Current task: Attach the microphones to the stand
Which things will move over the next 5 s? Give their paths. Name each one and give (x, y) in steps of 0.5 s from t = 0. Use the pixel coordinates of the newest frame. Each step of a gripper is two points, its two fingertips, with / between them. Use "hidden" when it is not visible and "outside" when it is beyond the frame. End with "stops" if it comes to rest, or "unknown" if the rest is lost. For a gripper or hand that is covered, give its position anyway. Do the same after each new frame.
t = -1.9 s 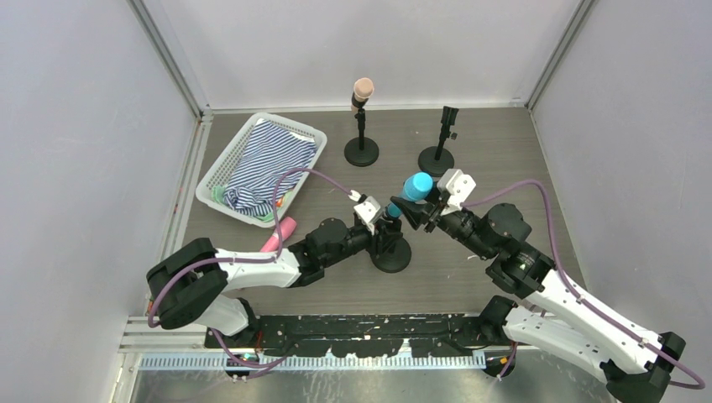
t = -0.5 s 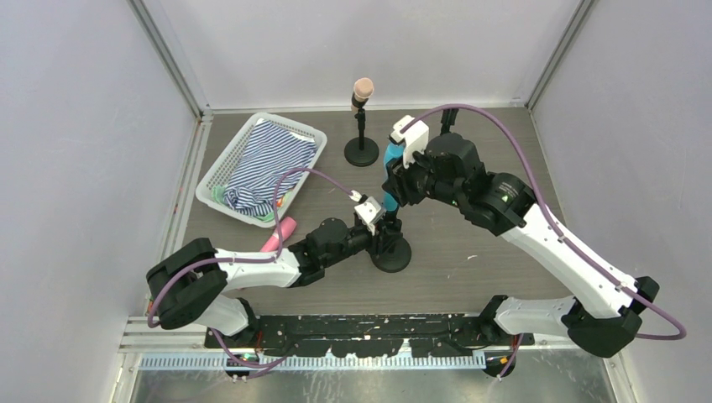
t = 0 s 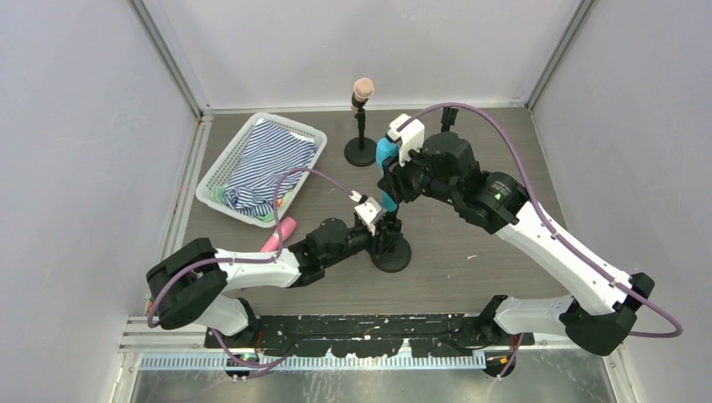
blue microphone: (388, 171) (387, 177) (390, 181) (390, 184) (390, 184) (390, 184) (390, 184) (392, 181) (391, 179) (400, 185) (404, 191)
robot's left gripper: (396, 227)/(402, 233) (396, 227)/(401, 233) (397, 229)/(402, 235) (394, 229)/(401, 237) (385, 234)/(403, 250) (380, 226)/(399, 231) (384, 223)/(403, 223) (396, 222)/(408, 221) (398, 220)/(408, 220) stops
robot's right gripper: (380, 188)/(391, 179) (380, 195)/(391, 185) (389, 200)/(401, 189) (400, 215)/(423, 196) (412, 220)/(435, 208) (416, 217)/(440, 209) (421, 210)/(445, 204) (423, 206)/(447, 200) (424, 207)/(448, 202) (419, 175)/(446, 166) (416, 173)/(444, 164)

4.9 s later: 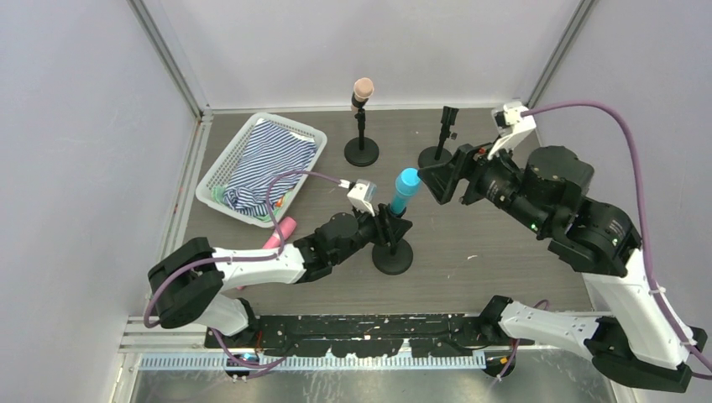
blue microphone: (405, 189) (401, 196) (389, 188) (387, 188) (391, 194) (395, 200) (394, 200) (393, 200) hidden hidden (393, 215)
robot's left gripper: (396, 216)/(409, 220) (388, 211)/(402, 216) (375, 208)/(397, 214) (374, 208)/(398, 216) (380, 212)/(405, 224) (376, 221)/(402, 236) (374, 222)/(399, 238) (372, 221)/(398, 236) (373, 222)/(398, 237) (373, 221)/(398, 236) (372, 226)/(396, 241)
robot's right gripper: (419, 171)/(446, 161) (414, 178)/(443, 169) (396, 178)/(430, 167) (391, 168)/(428, 157) (404, 165)/(442, 154) (413, 153)/(453, 147) (369, 185)/(413, 170) (373, 188)/(414, 176) (369, 195)/(400, 186) (377, 197)/(399, 191) (398, 219)/(416, 207)

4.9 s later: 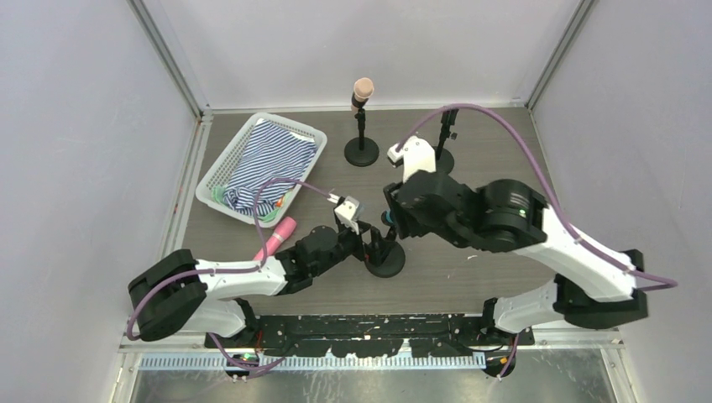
blue microphone: (394, 214) (389, 220) (391, 219) (391, 217) (391, 213) (388, 210) (385, 207) (384, 206) (383, 206) (375, 192) (366, 172)
black microphone stand: (386, 247) (381, 253) (384, 259) (385, 261) (382, 259) (382, 259) (381, 260) (380, 260) (379, 260) (372, 241) (363, 214)
robot's left gripper: (371, 224)/(396, 240) (386, 228)/(401, 239) (395, 229)/(399, 232) (387, 229)/(393, 233) (385, 227)/(391, 231) (382, 226)/(389, 230) (382, 225)/(389, 230) (380, 224)/(388, 229) (382, 226)/(389, 231) (379, 233)/(386, 238) (374, 217)/(381, 222)
robot's right gripper: (395, 214)/(414, 204) (389, 226)/(404, 210) (394, 223)/(412, 210) (395, 224)/(414, 215) (391, 214)/(410, 208) (384, 213)/(402, 207) (375, 212)/(393, 206) (372, 211)/(389, 206) (371, 211)/(389, 206) (398, 204)/(429, 196) (429, 212)/(457, 205)

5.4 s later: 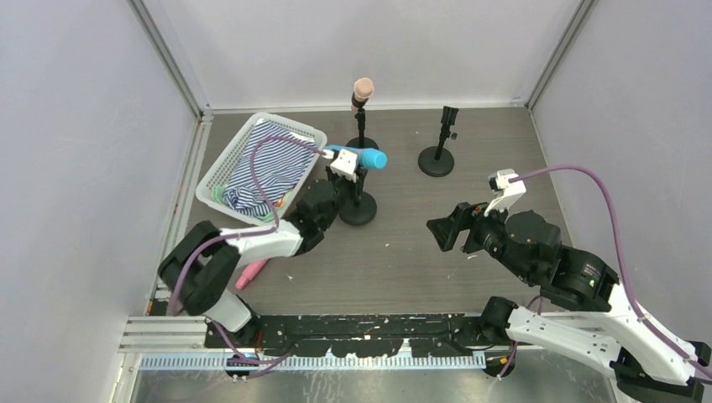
blue microphone: (358, 157) (351, 135) stops
black microphone stand: (357, 194) (350, 173) (348, 167) stops
black microphone stand: (439, 147) (439, 147) (439, 147) (439, 147) (439, 147) (439, 147) (439, 147) (439, 146) (436, 149) (414, 178) (387, 225)
robot's left gripper: (359, 165)/(367, 168) (352, 139)/(359, 142) (336, 141)/(363, 149) (317, 165)/(348, 171) (271, 216)/(304, 213) (264, 232)/(298, 231) (261, 235)/(296, 235) (261, 235)/(295, 236) (260, 235)/(295, 236) (259, 236)/(293, 232) (255, 245)/(288, 236)
robot's right gripper: (428, 221)/(457, 215) (426, 226)/(456, 219) (423, 226)/(453, 220) (434, 213)/(467, 213) (436, 190)/(467, 195) (447, 161)/(471, 173) (429, 152)/(453, 157) (427, 148)/(446, 152) (438, 140)/(442, 141) (405, 178)/(410, 177) (384, 225)/(389, 223)

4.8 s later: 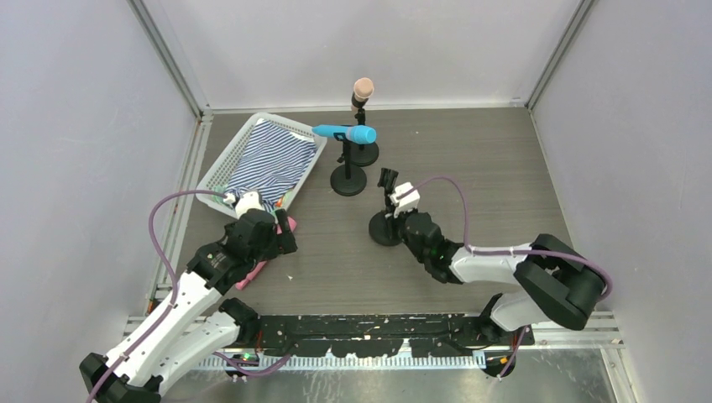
pink microphone: (267, 252) (267, 252) (267, 252) (267, 252) (267, 252) hidden (295, 269) (305, 274) (315, 276) (312, 248) (322, 235)
black microphone stand: (387, 213) (388, 236) stops
robot's left gripper: (259, 246)/(292, 237) (249, 244)/(284, 237) (249, 240)/(283, 232) (256, 241)/(288, 233) (265, 239)/(296, 232) (275, 245)/(304, 238) (291, 259)/(321, 259) (306, 265)/(323, 268) (315, 263)/(326, 266) (314, 230)/(325, 234) (334, 210)/(344, 219)
robot's right gripper: (386, 209)/(390, 207) (379, 232)/(398, 224) (382, 242)/(406, 230) (394, 248)/(418, 233) (397, 248)/(421, 232) (400, 245)/(425, 229) (400, 243)/(425, 227) (400, 244)/(426, 228) (422, 226)/(452, 219) (415, 213)/(444, 208) (337, 217)/(364, 208)

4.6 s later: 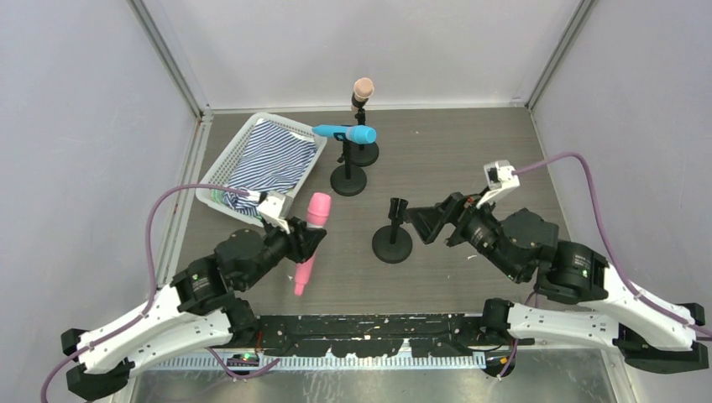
pink microphone: (311, 240) (326, 232) (337, 226) (341, 226) (350, 218) (354, 213) (355, 209) (383, 193) (431, 168) (480, 143) (503, 139)
robot's left gripper: (315, 225)/(326, 230) (336, 211)/(346, 219) (344, 212)/(353, 221) (343, 210)/(355, 220) (348, 219)/(361, 235) (356, 228)/(363, 237) (356, 224)/(364, 232) (359, 221)/(368, 229) (354, 218)/(383, 231) (373, 214)/(409, 201) (373, 228)/(397, 200)
robot's right gripper: (404, 210)/(432, 204) (333, 216)/(359, 207) (327, 200)/(349, 195) (331, 199)/(346, 197) (352, 182)/(365, 185) (347, 186)/(365, 187) (340, 194)/(356, 192) (345, 192)/(355, 191) (413, 134)/(425, 138) (489, 114)/(503, 123) (501, 122)/(514, 131)

